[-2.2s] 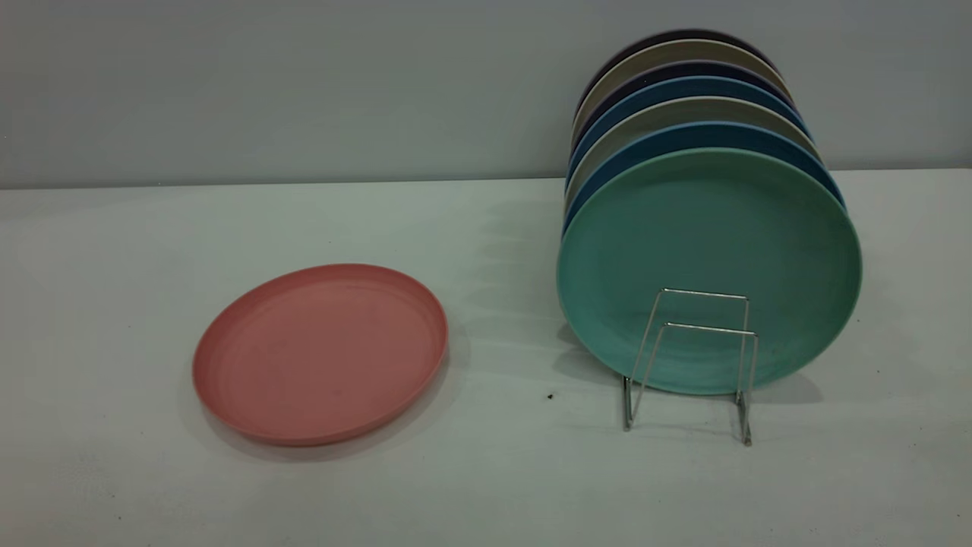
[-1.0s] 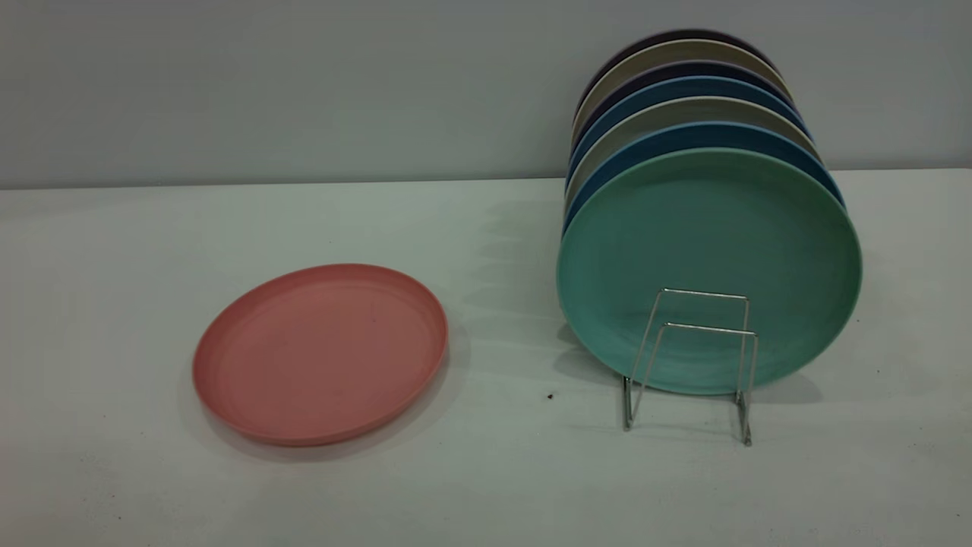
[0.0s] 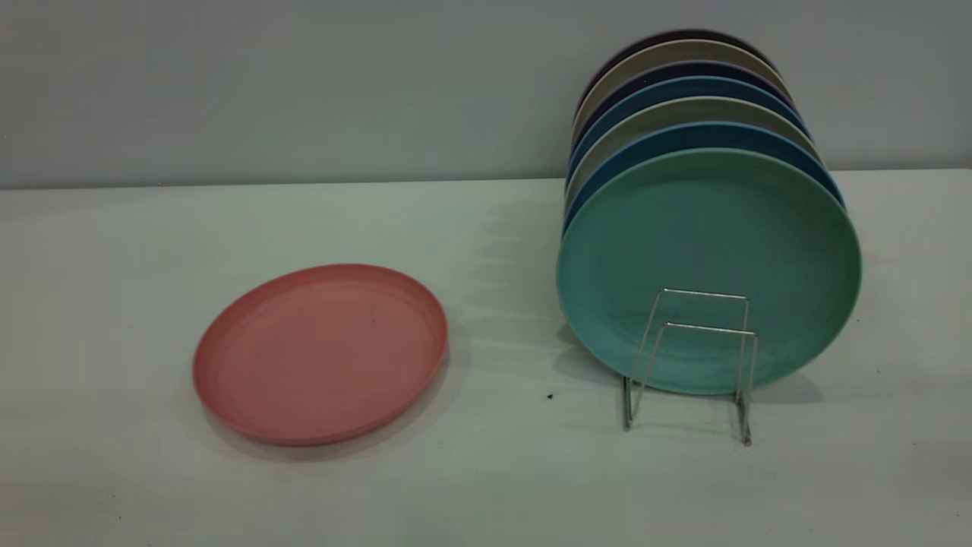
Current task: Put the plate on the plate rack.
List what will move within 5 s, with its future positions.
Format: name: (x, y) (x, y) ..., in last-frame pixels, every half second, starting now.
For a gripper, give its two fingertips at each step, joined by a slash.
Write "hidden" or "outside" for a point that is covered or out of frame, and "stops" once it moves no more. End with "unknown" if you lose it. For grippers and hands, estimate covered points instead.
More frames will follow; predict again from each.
pink plate: (320, 354) (320, 354) (320, 354) (320, 354) (320, 354) (320, 354) (320, 354) (322, 342) (323, 322) (325, 299) (330, 211)
robot's left gripper: outside outside (2, 163)/(33, 137) (98, 287)/(123, 264) (139, 319)/(172, 299) (161, 352)/(194, 333) (178, 355)/(211, 336) (200, 365)/(232, 345) (215, 362)/(219, 359) (217, 303)/(218, 303) (212, 227)/(213, 226)

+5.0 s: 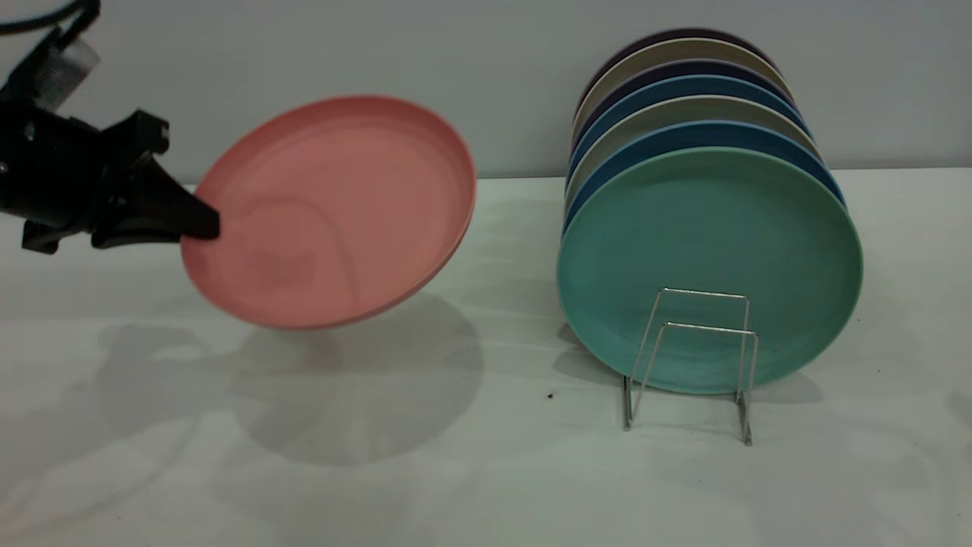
pink plate: (330, 211) (476, 264) (606, 331) (639, 341) (678, 352) (701, 348) (724, 290) (800, 189) (783, 118) (775, 140) (768, 163)
robot's left gripper: (212, 227)/(213, 226) (340, 261)/(341, 260) (441, 304)/(442, 304) (456, 304)/(457, 303) (507, 329)/(509, 328) (506, 322)/(517, 318) (418, 183)/(462, 159) (335, 133)/(377, 103) (279, 120)/(319, 88) (192, 113)/(234, 82) (145, 126)/(193, 99)
robot's right gripper: outside (949, 198)/outside (818, 254)/(845, 270) (798, 269)/(841, 294) (750, 330)/(776, 351) (768, 342)/(779, 347) (771, 279)/(779, 275) (888, 77)/(891, 62) (820, 58)/(822, 40) (801, 82)/(803, 65) (791, 106)/(793, 90)

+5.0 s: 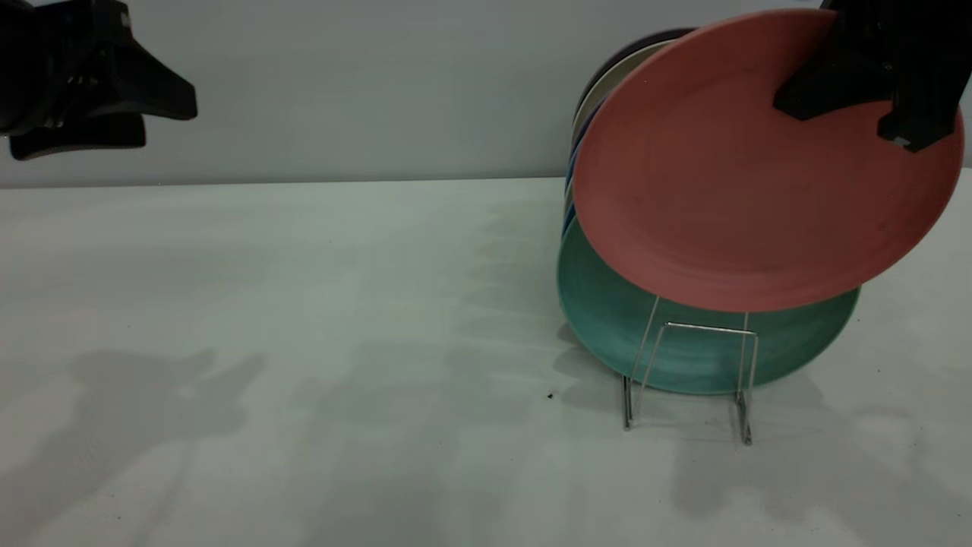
pink plate: (768, 161) (758, 185) (747, 210) (731, 240) (724, 275) (717, 304) stops
robot's left gripper: (149, 125)/(197, 98) (110, 136)/(163, 112) (84, 141)/(141, 120) (62, 145)/(120, 126) (62, 145)/(119, 126) (62, 145)/(119, 126) (63, 145)/(119, 126) (66, 92)/(121, 71) outside outside outside
robot's right gripper: (791, 107)/(793, 90) (785, 113)/(788, 97) (769, 154)/(771, 139) (751, 188)/(753, 173) (742, 223)/(744, 209) (738, 264)/(743, 211) (742, 218)/(749, 156) outside outside outside outside

